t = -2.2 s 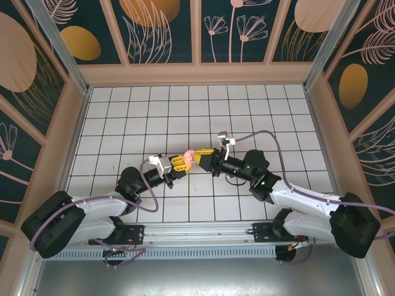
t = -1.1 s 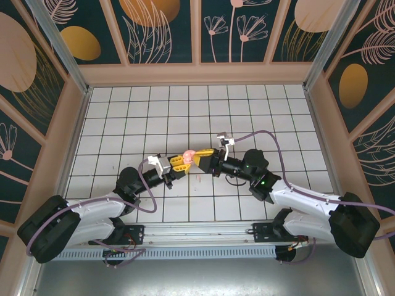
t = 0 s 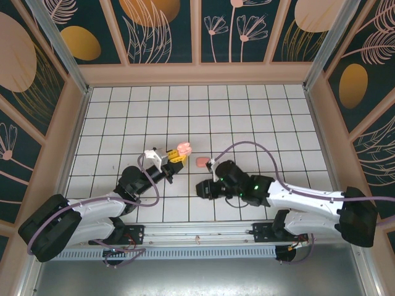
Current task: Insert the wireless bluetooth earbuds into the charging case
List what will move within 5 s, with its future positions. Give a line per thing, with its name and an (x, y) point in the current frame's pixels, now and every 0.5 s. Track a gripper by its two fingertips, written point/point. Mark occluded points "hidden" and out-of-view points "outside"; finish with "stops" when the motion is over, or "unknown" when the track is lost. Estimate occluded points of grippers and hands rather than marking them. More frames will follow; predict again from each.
open pink charging case: (183, 150) (177, 152) (177, 152) (177, 152) (177, 151) (177, 150) (182, 140) (190, 126) (196, 114) (199, 112) (199, 114)
pink earbud: (197, 239) (197, 239) (197, 239) hidden hidden hidden hidden hidden (228, 154) stops
robot's left gripper: (183, 153)/(185, 155) (176, 155)/(178, 157) (176, 155)/(178, 157) (176, 155)/(178, 157) (178, 157)/(180, 158) (178, 154)/(180, 156) (184, 141)/(186, 143) (195, 123)/(197, 124) (195, 117)/(196, 118) stops
robot's right gripper: (196, 189)/(201, 188) (194, 224)/(200, 222) (196, 236)/(202, 234) (198, 237)/(202, 236) (197, 232)/(199, 231) (200, 210)/(202, 209) (223, 186)/(225, 186) (229, 157)/(232, 157) (229, 153)/(231, 153) (226, 146)/(233, 146) (230, 147)/(237, 148)

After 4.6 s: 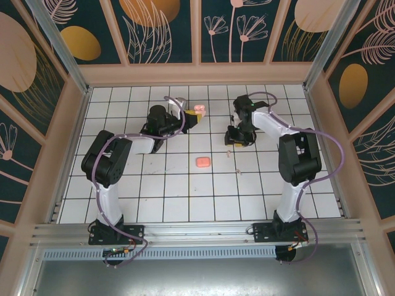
pink earbud: (228, 154) (228, 154) (228, 154) (228, 154) (228, 154) hidden hidden (206, 105) stops
robot's left gripper: (197, 114)/(199, 115) (197, 118)/(198, 119) (197, 121)/(198, 122) (197, 121)/(198, 122) (197, 121)/(198, 122) (202, 114)/(203, 115) (204, 112)/(204, 113) (204, 109)/(204, 111) stops
robot's right gripper: (228, 145)/(236, 146) (229, 148)/(237, 149) (227, 151)/(233, 152) (227, 153)/(231, 154) (227, 149)/(229, 149) (216, 109)/(218, 109) (210, 99)/(212, 98) (207, 102)/(208, 101) stops

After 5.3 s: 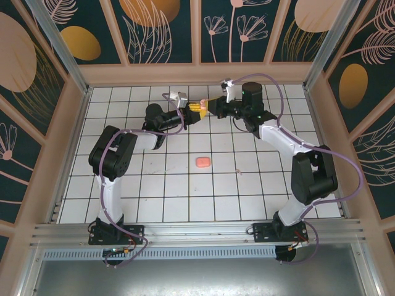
robot's right gripper: (206, 103)/(207, 102) (207, 104)/(208, 103) (209, 105)/(211, 104) (208, 106)/(210, 105) (207, 108)/(209, 108) (207, 108)/(210, 106) (215, 103)/(220, 101) (212, 104)/(217, 103) (209, 107)/(214, 105) (212, 103)/(215, 102) (212, 102)/(214, 102)

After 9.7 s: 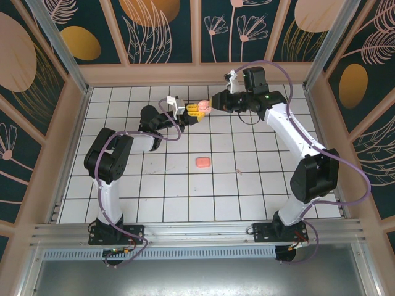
robot's right gripper: (209, 104)/(211, 104) (209, 104)/(210, 104) (208, 105)/(210, 105) (207, 105)/(210, 106) (207, 105)/(209, 106) (211, 104)/(216, 106) (231, 134)/(236, 137) (233, 171)/(240, 172) (236, 171)/(241, 171) stops

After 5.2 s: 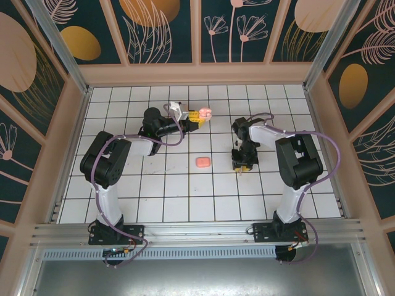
robot's right gripper: (237, 170)/(243, 171) (239, 171)/(242, 171) (235, 149)/(238, 149) (220, 113)/(222, 113) (207, 107)/(209, 107) (206, 109)/(208, 109) stops

